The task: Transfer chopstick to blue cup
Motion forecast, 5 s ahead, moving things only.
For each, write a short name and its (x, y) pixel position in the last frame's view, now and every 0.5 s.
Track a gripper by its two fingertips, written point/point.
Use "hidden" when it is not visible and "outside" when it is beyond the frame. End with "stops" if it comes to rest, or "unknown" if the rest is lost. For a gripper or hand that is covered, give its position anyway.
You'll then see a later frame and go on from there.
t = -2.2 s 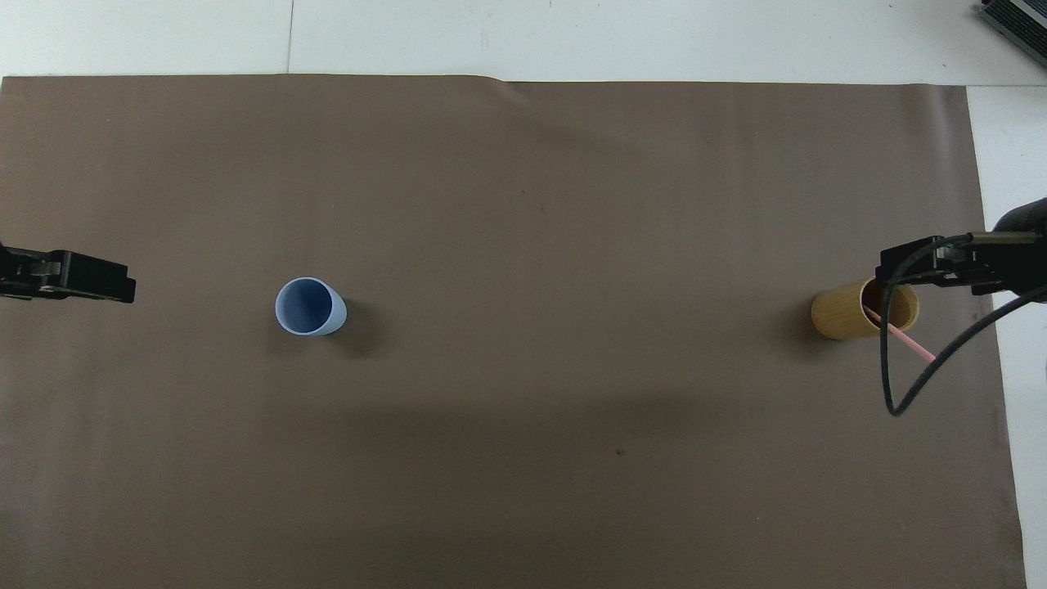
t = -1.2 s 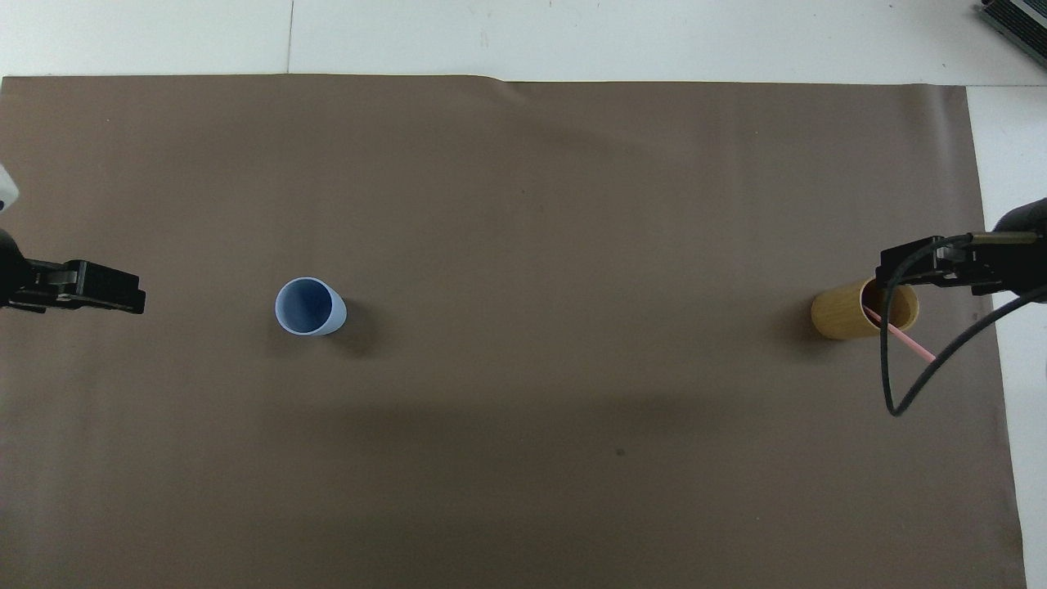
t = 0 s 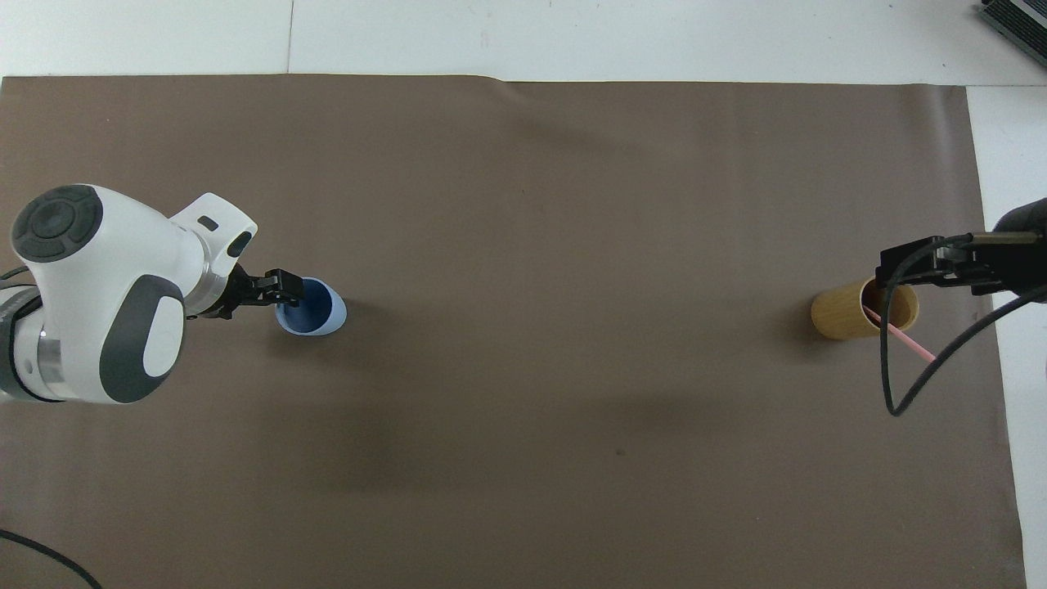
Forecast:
blue cup: (311, 308) (311, 308) (308, 290) (372, 280) (488, 301) (550, 316) (571, 319) stops
robot's left gripper: (293, 299)/(231, 311) (301, 310)/(261, 318) (281, 296)/(278, 297) (336, 276)/(333, 277) (475, 310)/(472, 311) (525, 319)/(522, 319) (546, 320)/(543, 320) (546, 323)/(538, 325) (497, 268)/(434, 283) (326, 241)/(247, 250) (208, 264)/(126, 260)
robot's right gripper: (974, 282)/(883, 278) (974, 283)/(883, 277) (974, 283)/(883, 277) (974, 283)/(883, 277) (974, 283)/(883, 277) (974, 283)/(883, 277) (974, 283)/(883, 277) (974, 282)/(883, 277) (974, 283)/(883, 277) (990, 271)/(901, 262) (970, 298)/(893, 287)

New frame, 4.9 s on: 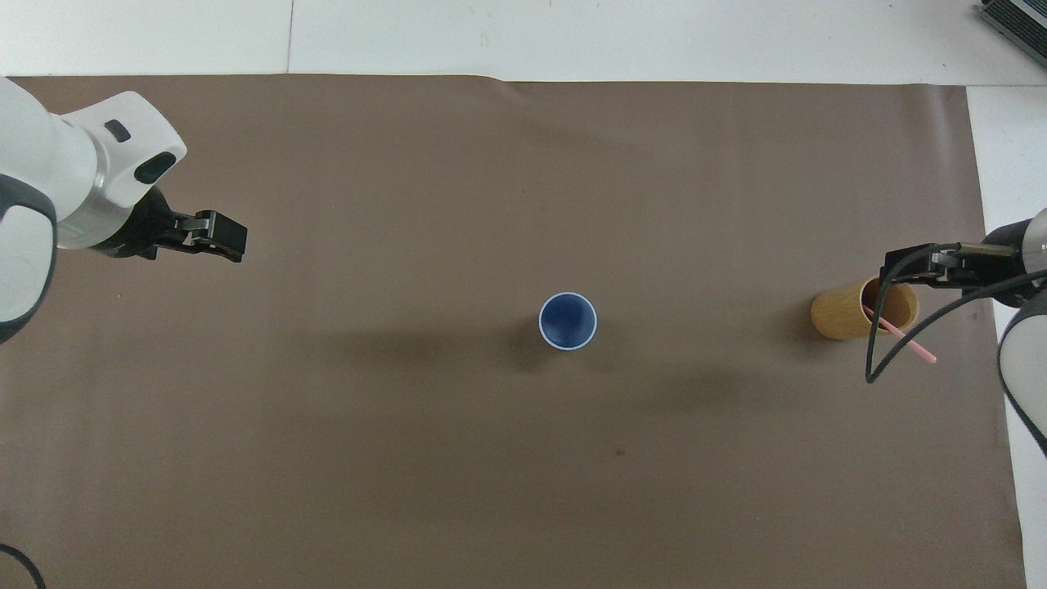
pink chopstick: (893, 330) (893, 330) (893, 330) (896, 330) (916, 305) (916, 318) (862, 319) (734, 313) (608, 330) (567, 348) (568, 341)
robot's left gripper: (230, 255)/(149, 253) (155, 308)/(59, 301) (143, 317)/(45, 312) (104, 312)/(4, 310) (107, 340)/(7, 337) stops
robot's right gripper: (965, 289)/(887, 278) (962, 337)/(892, 327) (946, 346)/(884, 344) (917, 344)/(908, 345) (944, 321)/(938, 321) (944, 337)/(936, 336) (881, 342)/(874, 340) (745, 330)/(739, 326) (611, 349)/(605, 344) (567, 376)/(562, 372) (569, 358)/(565, 354)

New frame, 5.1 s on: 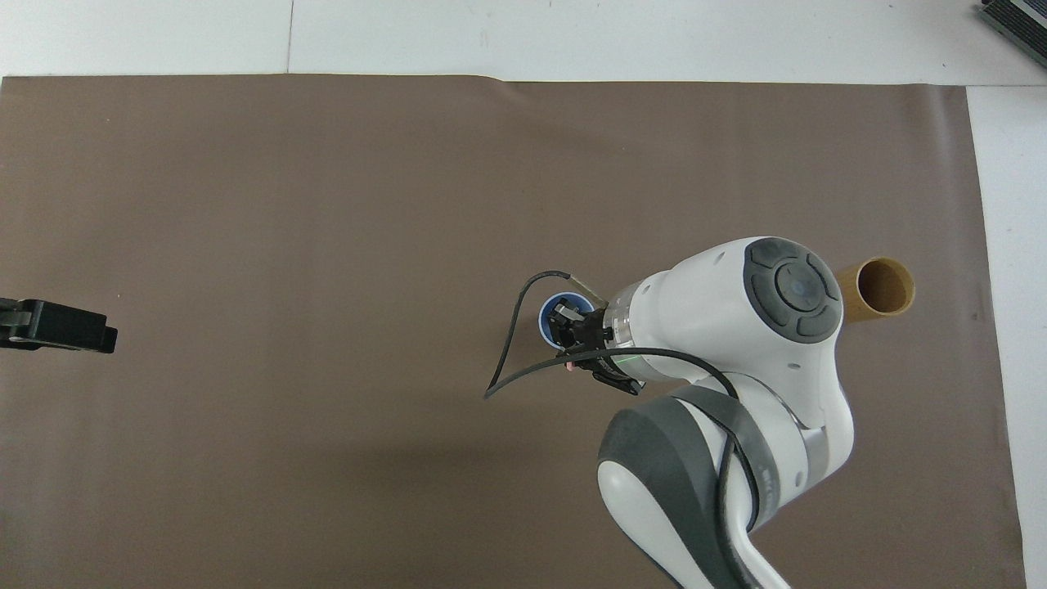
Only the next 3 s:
robot's right gripper: (570, 358)/(565, 354) (580, 351)/(559, 333) (630, 321)/(574, 284) (725, 253)/(655, 234) (769, 242)/(695, 227) (887, 264)/(806, 250) (954, 288)/(860, 274)

